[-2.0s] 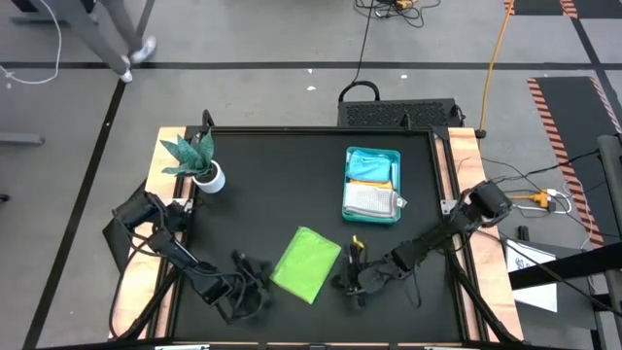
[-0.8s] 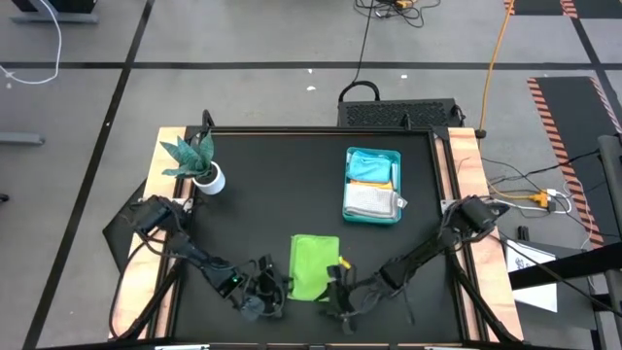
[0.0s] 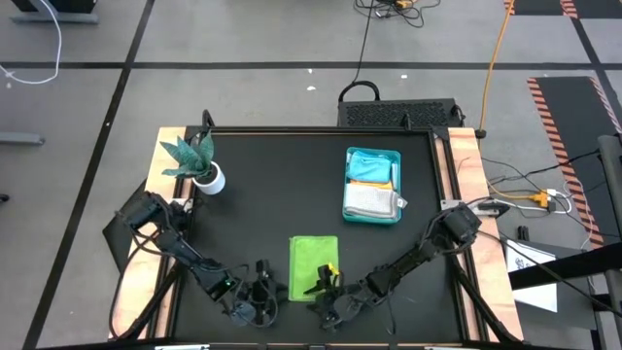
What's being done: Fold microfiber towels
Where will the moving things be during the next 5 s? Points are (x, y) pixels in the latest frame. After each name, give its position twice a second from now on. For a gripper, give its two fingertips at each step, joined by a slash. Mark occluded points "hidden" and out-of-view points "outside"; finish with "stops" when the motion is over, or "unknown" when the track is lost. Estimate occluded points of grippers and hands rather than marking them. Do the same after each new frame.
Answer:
green microfiber towel: (313, 268) (313, 275) (312, 282) (312, 286) (311, 282) (309, 277) (308, 270) (309, 268) (310, 265) stops
left gripper: (287, 286)/(289, 297) (290, 283)/(291, 294) (293, 280)/(294, 291) (295, 276)/(296, 288) (291, 272)/(294, 283) (289, 269)/(291, 279) (275, 262)/(278, 273) (281, 255)/(285, 264) (284, 254)/(287, 264) (283, 253)/(285, 263) (281, 250)/(283, 259)
right gripper: (303, 294)/(307, 307) (306, 300)/(309, 310) (308, 305)/(310, 312) (309, 308)/(310, 312) (307, 298)/(306, 302) (302, 282)/(301, 286) (300, 262)/(301, 273) (299, 256)/(301, 271) (298, 252)/(299, 261) (297, 248)/(297, 253) (297, 247)/(297, 252)

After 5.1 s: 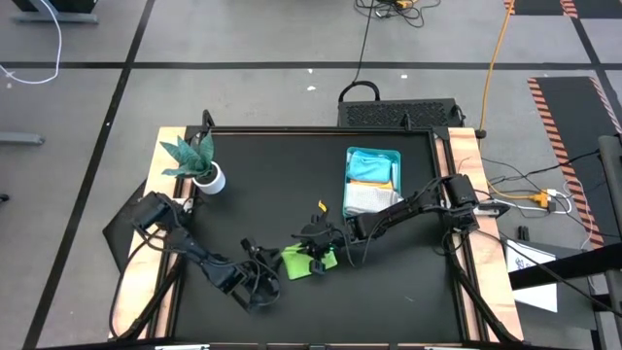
left gripper: (281, 250)/(283, 259) (280, 254)/(281, 263) (278, 259)/(280, 268) (291, 250)/(294, 260) (294, 251)/(298, 260) (292, 245)/(296, 254) (290, 243)/(295, 252) (289, 247)/(293, 257) (294, 246)/(298, 255) (299, 260)/(301, 262) (294, 270)/(296, 272)
right gripper: (296, 247)/(296, 252) (296, 244)/(296, 250) (296, 242)/(296, 247) (304, 237)/(306, 251) (320, 234)/(326, 249) (322, 242)/(323, 250) (316, 251)/(314, 254) stops

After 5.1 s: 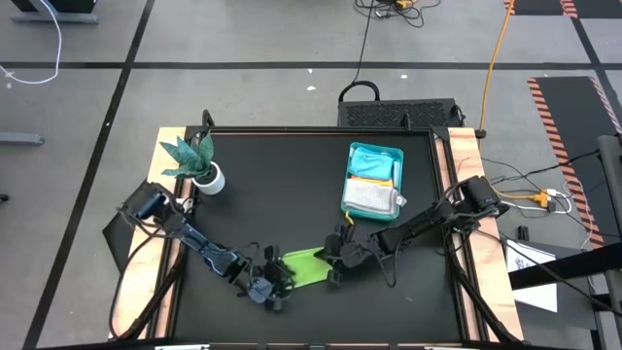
green microfiber towel: (308, 266) (306, 262) (305, 266) (303, 268) (300, 268) (300, 268) (302, 268) (314, 260) (345, 198) (371, 142) (370, 164)
left gripper: (294, 272)/(295, 274) (292, 250)/(295, 258) (286, 254)/(289, 262) (287, 255)/(290, 264) (291, 248)/(293, 257) (289, 248)/(292, 257) (286, 248)/(289, 257) (277, 248)/(280, 258) stops
right gripper: (314, 254)/(315, 257) (315, 245)/(315, 253) (314, 262)/(318, 265) (303, 271)/(303, 273) (299, 274)/(307, 293) (298, 272)/(306, 287) (300, 271)/(306, 281) (315, 261)/(317, 264) (347, 200)/(347, 204) (368, 150)/(368, 153) (364, 173)/(365, 177)

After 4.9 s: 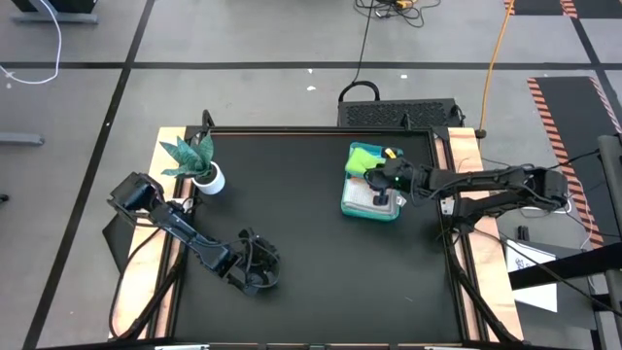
right gripper: (364, 172)/(364, 176) (364, 175)/(365, 179) (369, 170)/(371, 179) (364, 160)/(367, 172) (358, 157)/(362, 170) (370, 163)/(373, 174) (374, 162)/(377, 174) (375, 161)/(378, 174) (379, 166)/(382, 175) (380, 168)/(382, 174) (368, 161)/(371, 167)

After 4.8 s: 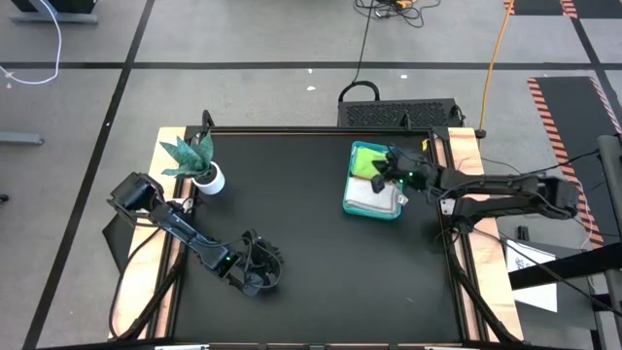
right gripper: (372, 161)/(375, 167) (361, 159)/(364, 167) (363, 157)/(366, 162) (391, 163)/(392, 171) (383, 163)/(385, 170) (368, 154)/(371, 160) (362, 152)/(365, 158) (361, 161)/(363, 166) (367, 201)/(368, 204) (383, 224)/(384, 226) (391, 220)/(392, 222)

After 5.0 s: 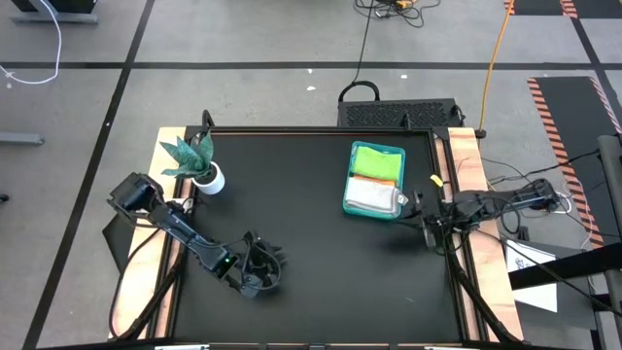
left gripper: (283, 248)/(287, 259) (287, 243)/(291, 253) (262, 217)/(262, 223) (244, 197)/(244, 199) (244, 200)/(244, 202) (246, 202)/(246, 204) stops
right gripper: (391, 220)/(392, 222) (391, 217)/(392, 219) (389, 218)/(390, 220) (388, 219)/(389, 221) (388, 219)/(389, 221) (388, 219)/(389, 221) (389, 205)/(390, 207) stops

